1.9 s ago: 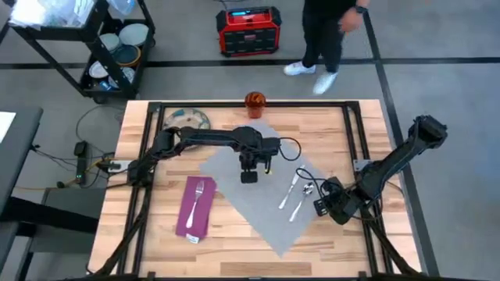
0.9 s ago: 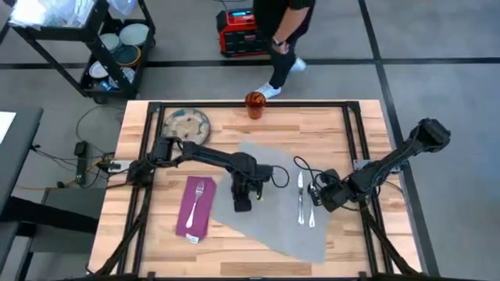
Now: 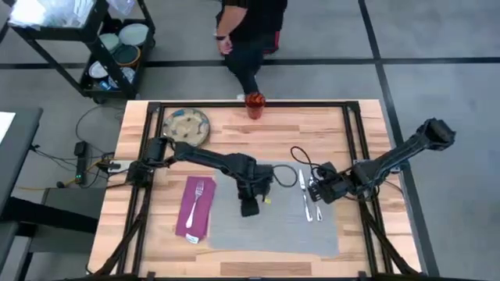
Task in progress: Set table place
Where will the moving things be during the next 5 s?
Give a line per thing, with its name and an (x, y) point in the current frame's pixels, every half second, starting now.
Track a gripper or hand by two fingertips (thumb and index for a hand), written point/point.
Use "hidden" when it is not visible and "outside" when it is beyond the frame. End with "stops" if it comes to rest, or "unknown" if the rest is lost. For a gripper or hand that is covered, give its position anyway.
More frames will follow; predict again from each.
left gripper: (255, 194)/(258, 194) (258, 183)/(261, 181) (260, 174)/(263, 173) (261, 172)/(264, 170) (260, 171)/(263, 169) (258, 170)/(261, 169) (252, 157)/(255, 155) (239, 124)/(242, 122) (237, 109)/(240, 107) (242, 106)/(244, 104) (242, 97)/(245, 95)
right gripper: (317, 190)/(316, 187) (311, 188)/(309, 184) (306, 190)/(304, 185) (307, 194)/(305, 190) (309, 194)/(307, 190) (312, 192)/(309, 186) (314, 186)/(311, 180) (316, 176)/(314, 168) (308, 149)/(305, 141) (293, 111)/(289, 103) (297, 107)/(292, 96)
hand on the left: (229, 51)/(223, 55) (229, 37)/(224, 42) outside outside outside outside outside outside outside outside outside
hand on the right: outside outside (341, 27)/(344, 33) (367, 36)/(371, 43) (385, 38)/(388, 44) (399, 22)/(403, 28) (421, 13)/(426, 19) (456, 12)/(459, 19) outside outside (490, 26)/(494, 30)

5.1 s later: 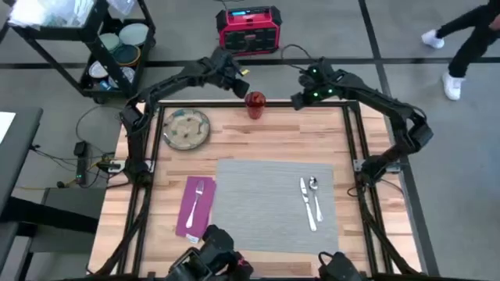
red translucent cup: (255, 105) (271, 107) (272, 107) (276, 107) (283, 109) (290, 122) (298, 131) (310, 138) stops
patterned ceramic plate: (186, 129) (186, 129) (186, 129) (186, 129) (186, 129) (186, 129) (186, 129) (186, 129) (188, 129) (196, 130) (204, 131)
left gripper: (242, 95)/(245, 93) (256, 105)/(259, 103) (244, 115)/(247, 113) (240, 127)/(243, 126) (240, 133)/(243, 132) (239, 134)/(242, 132) (236, 134)/(240, 132) (235, 131)/(238, 130) (233, 131)/(237, 129) (227, 130)/(232, 127) (222, 129)/(227, 126)
right gripper: (298, 108)/(293, 97) (302, 110)/(295, 99) (291, 107)/(282, 95) (285, 109)/(275, 97) (288, 112)/(277, 103) (297, 122)/(282, 116) (305, 130)/(290, 126) (316, 139)/(302, 131) (316, 139)/(303, 129) (316, 139)/(305, 127) (317, 138)/(306, 126)
hand on the right: (490, 26)/(494, 30) (474, 20)/(479, 27) (486, 36)/(490, 43) outside outside outside outside outside outside outside outside

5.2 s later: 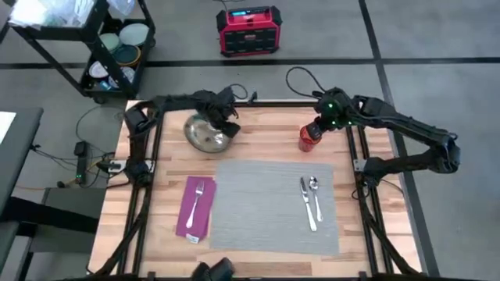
patterned ceramic plate: (208, 132) (230, 141) (230, 141) (231, 141) (231, 141) (237, 142) (247, 149) (259, 174) (261, 199) (265, 205) (268, 204)
left gripper: (220, 129)/(225, 125) (238, 134)/(244, 129) (225, 130)/(235, 122) (201, 134)/(208, 123) (206, 142)/(210, 132) (216, 141)/(218, 138) (226, 144)/(227, 142) (237, 165)/(238, 162) (240, 188)/(240, 186) (244, 192)/(245, 189) (231, 191)/(234, 185)
right gripper: (317, 138)/(307, 126) (318, 138)/(307, 126) (319, 140)/(308, 126) (318, 139)/(308, 126) (319, 140)/(308, 126) (319, 140)/(309, 126) (320, 141)/(310, 127) (324, 151)/(316, 138) (327, 169)/(320, 156) (327, 173)/(321, 160) (326, 165)/(319, 152)

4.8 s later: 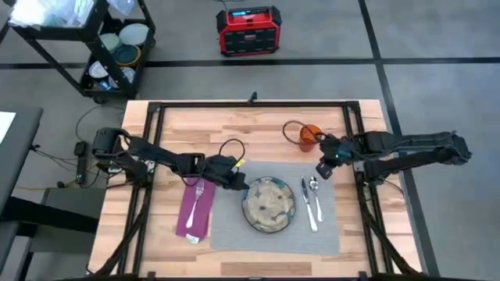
purple napkin: (195, 208) (195, 208) (195, 208) (204, 204) (206, 199) stops
silver fork: (195, 204) (195, 204) (195, 204) (204, 199) (206, 194) stops
left gripper: (248, 190)/(249, 187) (206, 193)/(212, 183) (195, 219)/(199, 214) (208, 215)/(210, 211) (210, 208)/(213, 205) (219, 191)/(221, 187) (236, 167)/(237, 164) (219, 177)/(222, 173) (203, 188)/(208, 182) (193, 194)/(198, 188) (187, 192)/(191, 186)
right gripper: (327, 171)/(320, 158) (324, 155)/(317, 143) (324, 156)/(317, 144) (324, 156)/(317, 144) (325, 157)/(318, 144) (324, 153)/(319, 144) (323, 147)/(322, 144) (329, 154)/(328, 151) (331, 164)/(330, 162) (323, 181)/(323, 179) (320, 185)/(319, 182)

